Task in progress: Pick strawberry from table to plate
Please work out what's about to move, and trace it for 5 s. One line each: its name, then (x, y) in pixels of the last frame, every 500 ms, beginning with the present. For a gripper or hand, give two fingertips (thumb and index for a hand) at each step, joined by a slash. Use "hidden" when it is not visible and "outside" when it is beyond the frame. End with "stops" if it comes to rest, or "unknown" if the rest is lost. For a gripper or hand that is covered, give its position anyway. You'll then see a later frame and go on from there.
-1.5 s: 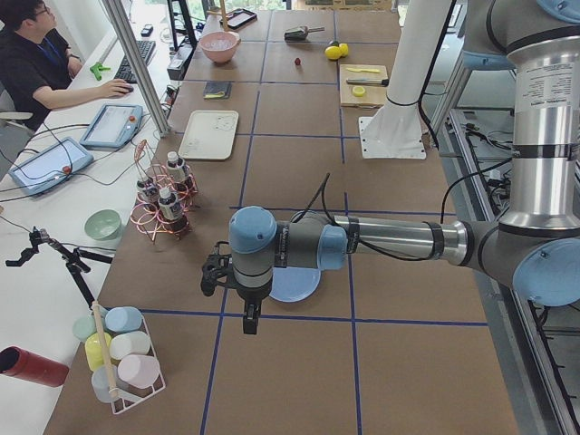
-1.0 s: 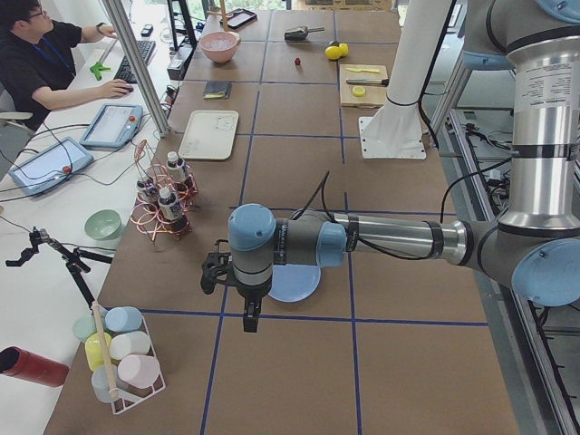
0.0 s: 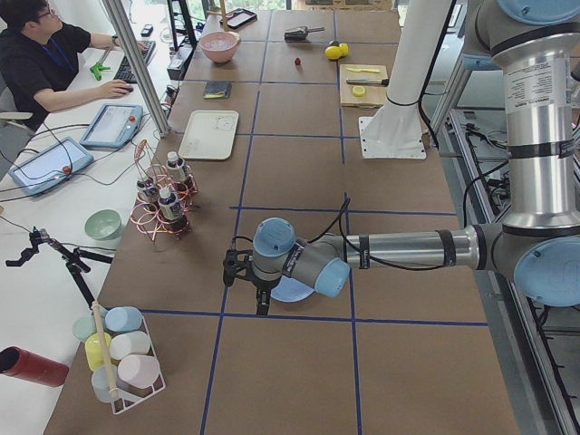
blue plate: (292, 273) (292, 273) (292, 273) (292, 273) (292, 273) (288, 269) (273, 234) (255, 180) (247, 137) (275, 130) (286, 129)
robot's left gripper: (260, 308)/(263, 278) (276, 310)/(276, 281) (284, 308)/(284, 282) (287, 309)/(286, 288) (289, 308)/(288, 290) (288, 299)/(288, 297) (280, 270)/(280, 268) (247, 203)/(247, 202) (264, 149)/(264, 148) (294, 142)/(294, 141) (306, 148)/(305, 147)
robot's right gripper: outside outside outside outside outside outside outside outside (271, 8)/(273, 2) (274, 16)/(276, 10) (277, 23)/(279, 17)

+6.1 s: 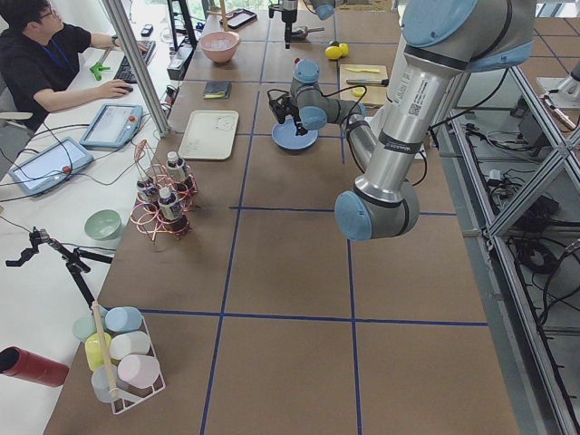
hand in image (person's right) on the left: (124, 83)/(133, 87) (124, 83)/(133, 87) (124, 83)/(133, 87) (124, 83)/(133, 87) (124, 83)/(133, 87) (124, 83)/(133, 87) (124, 83)/(133, 87) (124, 83)/(133, 87) (123, 81)/(131, 85) (116, 73)/(124, 75) (78, 47)/(86, 44)
robot's left gripper: (298, 135)/(287, 117) (297, 134)/(286, 116) (297, 134)/(286, 116) (297, 134)/(286, 116) (297, 134)/(286, 116) (293, 136)/(283, 118) (275, 145)/(269, 127) (260, 162)/(258, 144) (250, 185)/(252, 167) (248, 192)/(251, 174) (248, 193)/(251, 175)
robot's right gripper: (288, 49)/(288, 41) (293, 60)/(293, 51) (297, 64)/(296, 55) (298, 65)/(297, 57) (297, 63)/(296, 60) (291, 60)/(291, 57) (285, 70)/(285, 67) (289, 98)/(289, 94) (295, 127)/(295, 123) (294, 136)/(295, 132) (295, 138)/(295, 132)

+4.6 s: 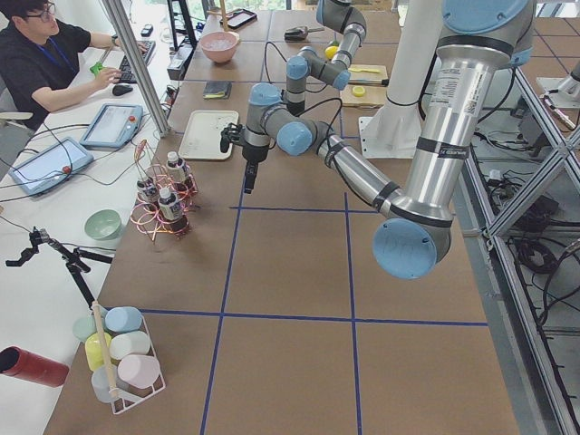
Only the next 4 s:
hand in image (person's right) on the left: (114, 71)/(121, 73) (65, 38)/(73, 34) (37, 24)/(44, 15) (29, 28)/(33, 15) (27, 30)/(30, 14) (27, 31)/(31, 13) (27, 32)/(32, 12) (27, 35)/(30, 11) (26, 38)/(28, 11)
robot's left gripper: (248, 193)/(251, 174) (248, 193)/(251, 175) (246, 197)/(250, 179) (240, 245)/(250, 222) (237, 309)/(250, 280) (242, 318)/(254, 288) (246, 323)/(258, 293) (256, 336)/(266, 304) (257, 327)/(265, 294)
robot's right gripper: (295, 137)/(295, 132) (295, 138)/(295, 131) (288, 120)/(290, 107) (283, 71)/(282, 58) (282, 28)/(278, 18) (290, 10)/(287, 3) stops

